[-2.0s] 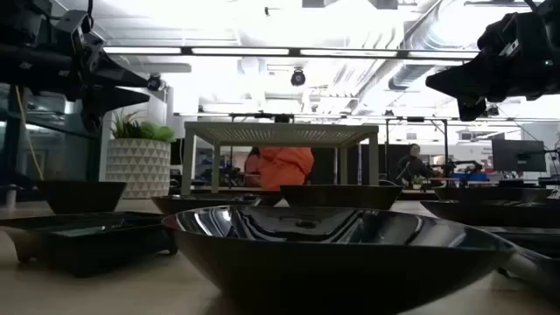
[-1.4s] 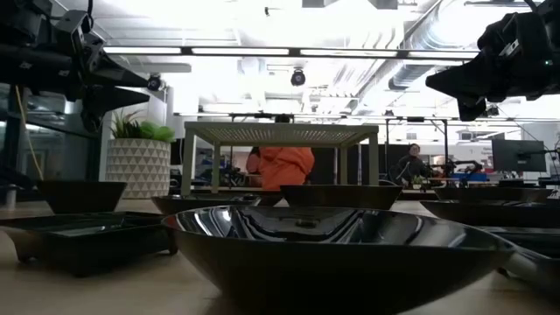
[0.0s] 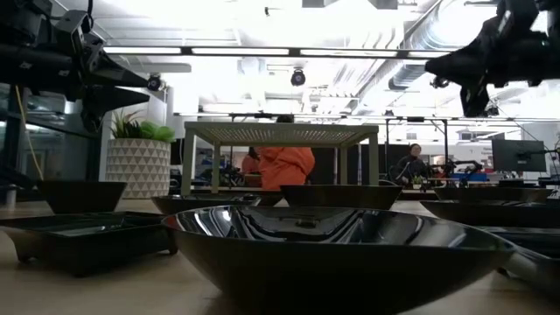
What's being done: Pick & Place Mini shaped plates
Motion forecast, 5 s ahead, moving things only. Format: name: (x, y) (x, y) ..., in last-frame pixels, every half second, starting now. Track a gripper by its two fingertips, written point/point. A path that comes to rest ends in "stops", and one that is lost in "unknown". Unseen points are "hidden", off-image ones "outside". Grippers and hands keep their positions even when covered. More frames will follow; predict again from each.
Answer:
robot's right gripper: (423, 67)/(423, 68) (433, 81)/(434, 82) (479, 123)/(480, 124) (496, 158)/(498, 158) (490, 155)/(497, 157) (499, 173)/(510, 173) (494, 180)/(504, 180) (499, 201)/(508, 202) (496, 197)/(501, 198) (500, 197)/(501, 197) (506, 197)/(506, 197)

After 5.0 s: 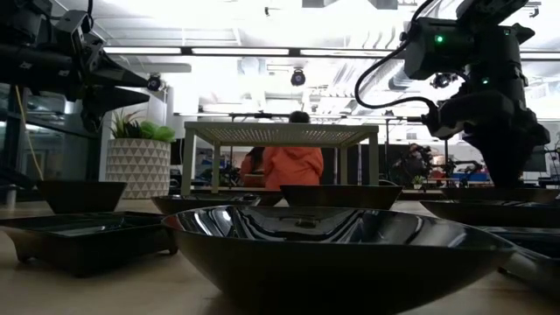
black rectangular mini dish: (498, 197) (490, 185) (414, 125) (359, 87) (333, 96) (330, 110) (328, 121) stops
robot's right gripper: (506, 197)/(506, 197) (495, 173)/(495, 173) (417, 107)/(417, 107) (370, 77)/(370, 77) (345, 97)/(345, 97) (345, 116)/(345, 116) (345, 120)/(345, 120) (346, 121)/(346, 121) (345, 121)/(347, 123) (343, 119)/(348, 122) (364, 107)/(368, 109)

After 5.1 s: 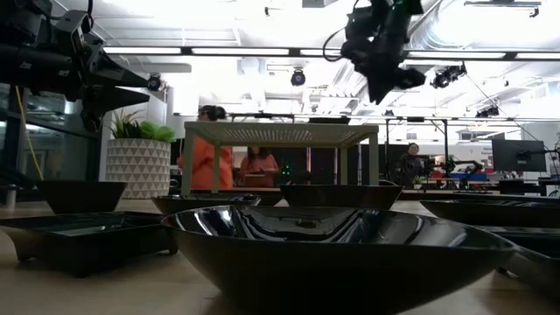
robot's right gripper: (373, 103)/(377, 105) (401, 73)/(404, 74) (398, 76)/(402, 78) (452, 115)/(457, 116) (458, 100)/(465, 102) (506, 80)/(518, 87) outside outside outside outside outside

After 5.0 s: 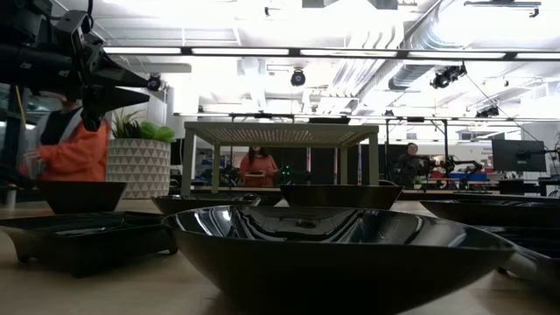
black square mini bowl: hidden hidden hidden hidden hidden hidden hidden hidden hidden (532, 85) (494, 82)
robot's right gripper: outside outside outside outside outside outside outside outside outside outside (439, 90)/(439, 90)

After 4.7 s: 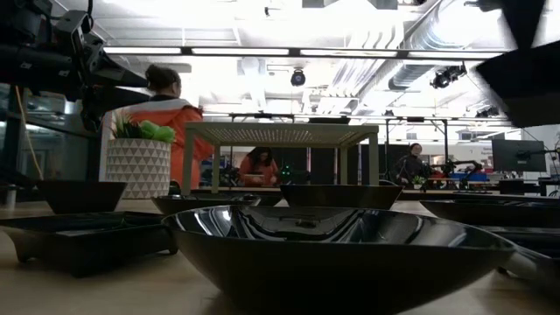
black square mini bowl: (532, 85) (469, 80) (406, 75) (371, 81) (336, 93) (328, 103) (329, 107) (330, 108) (326, 108) (328, 123) (328, 123)
robot's right gripper: (520, 62)/(520, 62) (417, 92)/(417, 92) (402, 60)/(402, 60) (379, 72)/(379, 72) (334, 82)/(334, 82) (333, 99)/(333, 99) (337, 102)/(337, 102) (334, 102)/(334, 102) (332, 101)/(331, 101) (333, 101)/(332, 100) (336, 99)/(336, 96)

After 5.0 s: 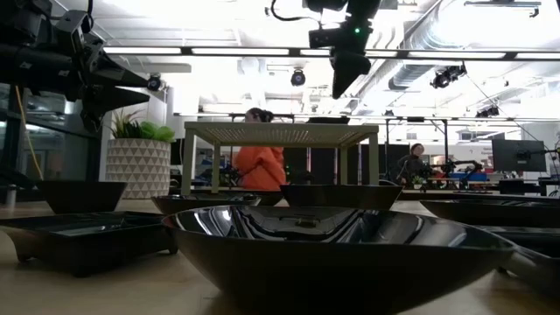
robot's right gripper: (336, 99)/(336, 96) (357, 78)/(358, 78) (405, 53)/(405, 59) (479, 83)/(471, 88) outside/(549, 136) outside outside outside outside outside outside

